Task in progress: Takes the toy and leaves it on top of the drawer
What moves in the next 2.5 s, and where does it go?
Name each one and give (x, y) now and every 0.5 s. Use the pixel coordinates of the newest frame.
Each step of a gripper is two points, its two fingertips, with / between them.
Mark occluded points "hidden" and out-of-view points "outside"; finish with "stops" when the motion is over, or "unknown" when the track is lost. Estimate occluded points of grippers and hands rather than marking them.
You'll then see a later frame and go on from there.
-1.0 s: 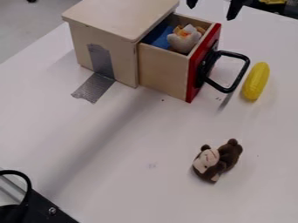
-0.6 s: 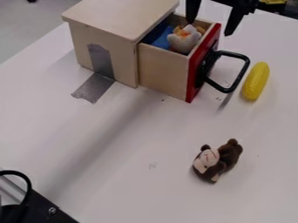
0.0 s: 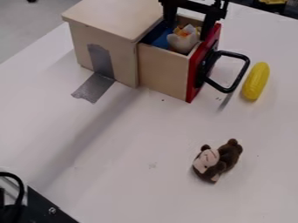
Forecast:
white plush toy: (185, 39) (185, 37) (185, 30) (185, 24) hidden (112, 0)
black robot gripper: (169, 29)/(202, 40) (172, 39)/(199, 46) (178, 34)/(195, 38) (183, 30)/(191, 32) outside outside

